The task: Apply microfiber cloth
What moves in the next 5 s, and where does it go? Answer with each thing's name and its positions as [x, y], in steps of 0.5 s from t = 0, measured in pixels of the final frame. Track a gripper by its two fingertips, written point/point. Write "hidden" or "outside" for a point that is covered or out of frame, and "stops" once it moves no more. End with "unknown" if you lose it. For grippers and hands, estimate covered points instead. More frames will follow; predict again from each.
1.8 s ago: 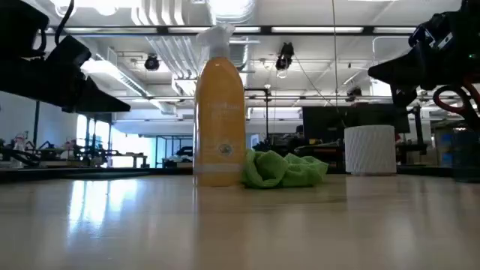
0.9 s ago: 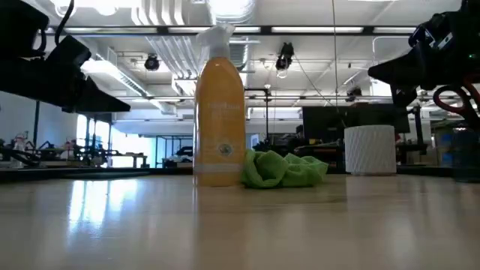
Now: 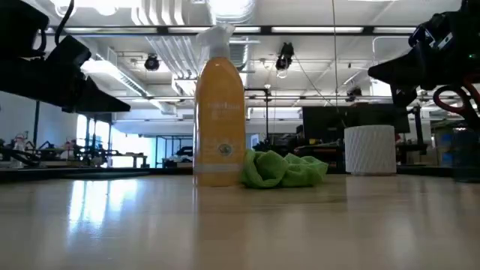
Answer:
orange spray bottle: [220, 113] [220, 113] [220, 113] [220, 113] [220, 113] [220, 113] [216, 112] [215, 112] [215, 112] [212, 112] [206, 112]
left gripper: [130, 108]/[128, 108] [130, 108]/[128, 108] [130, 104]/[129, 104] [135, 79]/[134, 79] [138, 52]/[137, 53] [149, 76]/[147, 76] [175, 118]/[173, 120] [187, 137]/[185, 139] [179, 133]/[177, 135] [179, 147]/[176, 149] [178, 147]/[176, 149]
right gripper: [368, 72]/[370, 73] [368, 52]/[370, 53] [366, 41]/[367, 42] [320, 17]/[322, 19] [280, 37]/[282, 38] [266, 96]/[268, 97] [248, 110]/[249, 112] [240, 112]/[242, 114] [245, 114]/[247, 116] [241, 134]/[243, 135] [234, 130]/[236, 131]

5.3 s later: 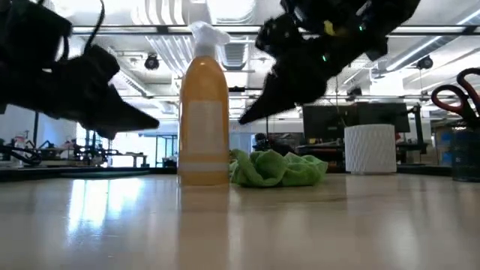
orange spray bottle: [204, 112] [204, 112] [202, 112] [200, 113] [195, 113] [190, 114] [161, 113] [184, 105] [201, 104] [238, 101] [279, 90]
left gripper: [158, 123]/[156, 124] [187, 58]/[183, 71] [204, 41]/[196, 54] [217, 36]/[206, 46] [208, 32]/[194, 46] [199, 28]/[182, 45] [153, 67]/[140, 76] [167, 76]/[163, 87] [169, 97]/[167, 111] [206, 126]/[199, 135] [229, 147]/[224, 150]
right gripper: [239, 121]/[241, 122] [260, 96]/[262, 98] [266, 101]/[268, 103] [269, 112]/[271, 114] [264, 107]/[266, 109] [259, 101]/[262, 103] [258, 101]/[260, 103] [256, 98]/[259, 101] [261, 105]/[264, 108] [293, 131]/[296, 133] [351, 146]/[355, 148]

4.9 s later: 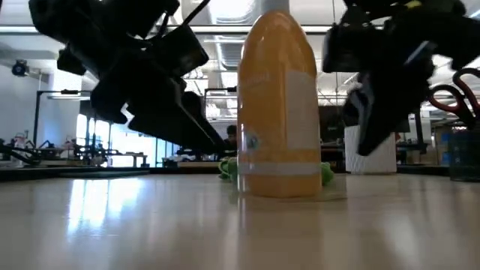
orange spray bottle: [279, 90] [279, 90] [281, 92] [288, 95] [272, 99] stops
tablet in teal case: [107, 175] [107, 175] [107, 175] [107, 175] [107, 175] [107, 175] [107, 175] [119, 175] [129, 180] [111, 187] [119, 201]
left gripper: [225, 148]/[221, 151] [242, 144]/[238, 147] [255, 146]/[250, 148] [283, 154]/[280, 157] [181, 127]/[179, 128] [128, 147]/[151, 146] [109, 170]/[124, 169] [125, 172]/[134, 172] [121, 176]/[127, 174] [100, 183]/[106, 179] [113, 173]/[119, 167]
right gripper: [359, 151]/[364, 154] [322, 129]/[325, 131] [318, 135]/[321, 137] [327, 138]/[330, 141] [338, 119]/[341, 122] [331, 137]/[335, 140] [326, 142]/[329, 145] [324, 136]/[327, 139] [335, 138]/[339, 143] [284, 140]/[291, 149] [241, 129]/[251, 141]

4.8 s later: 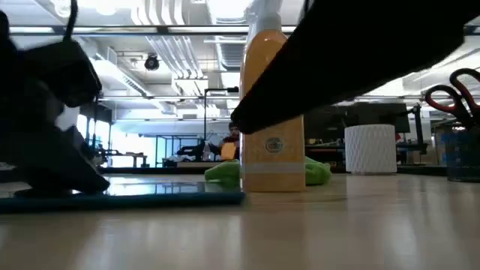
tablet in teal case: [109, 195] [135, 209] [137, 210] [138, 211] [134, 203] [127, 193] [126, 174] [132, 139] [138, 104] [151, 92] [159, 90]
left gripper: [101, 190]/[108, 184] [130, 148]/[137, 141] [119, 167]/[127, 160] [109, 186]/[117, 180] [109, 190]/[117, 184] [113, 191]/[120, 185] [105, 179]/[112, 173] [79, 149]/[86, 142] [54, 119]/[59, 111] [52, 57]/[56, 50] [64, 23]/[69, 16]
right gripper: [233, 118]/[243, 130] [253, 146]/[264, 158] [260, 160]/[283, 191] [266, 175]/[302, 224] [259, 162]/[296, 214] [249, 142]/[284, 192] [234, 117]/[263, 160] [213, 84]/[230, 114] [192, 52]/[197, 68] [182, 42]/[182, 54] [177, 47]/[176, 58]

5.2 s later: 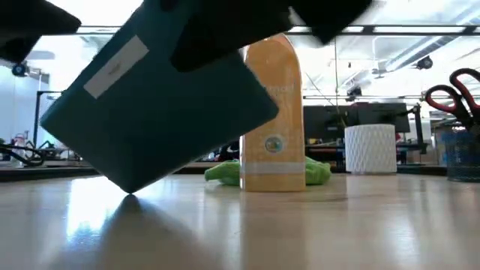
tablet in teal case: [157, 92] [156, 100] [139, 97] [130, 97] [119, 95] [120, 86] [139, 88] [164, 92] [171, 107] [170, 108] [199, 92]
left gripper: [73, 31]/[80, 23] [97, 20]/[101, 13] [105, 45]/[114, 40] [105, 78]/[113, 61] [102, 89]/[108, 73] [106, 76]/[108, 68] [129, 82]/[128, 78] [156, 84]/[151, 90] [170, 108]/[163, 112] [169, 109]/[163, 111] [195, 90]/[188, 93]
right gripper: [178, 54]/[176, 65] [173, 68]/[171, 79] [155, 62]/[152, 71] [149, 65]/[146, 75] [143, 62]/[138, 73] [225, 34]/[228, 45] [347, 34]/[363, 38] [332, 50]/[338, 54] [309, 56]/[313, 59] [295, 57]/[300, 63] [276, 42]/[286, 51]

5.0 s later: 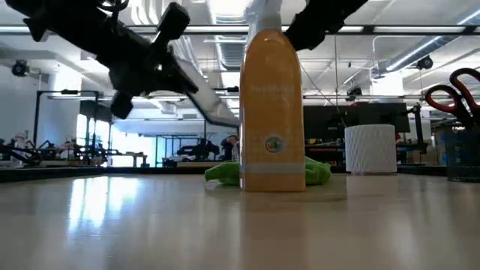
orange spray bottle: [272, 99] [271, 97] [272, 96] [277, 97] [285, 97] [288, 97] [287, 97] [277, 97] stops
tablet in teal case: [201, 91] [205, 85] [201, 77] [196, 69] [196, 73] [207, 86] [216, 89] [222, 83] [221, 79] [229, 64] [233, 49]
left gripper: [197, 89]/[189, 92] [203, 82]/[194, 86] [197, 73]/[187, 78] [188, 65]/[177, 71] [190, 69]/[180, 75] [200, 82]/[190, 86] [209, 88]/[201, 90] [213, 84]/[206, 85] [215, 79]/[208, 81] [222, 64]/[216, 67] [227, 48]/[221, 52]
right gripper: [275, 41]/[285, 50] [270, 25]/[283, 35] [271, 11]/[285, 25] [277, 13]/[289, 37] [291, 16]/[304, 38] [292, 21]/[305, 40] [283, 11]/[294, 28] [268, 13]/[278, 26] [270, 5]/[247, 30] [266, 10]/[244, 36] [264, 9]/[244, 35]

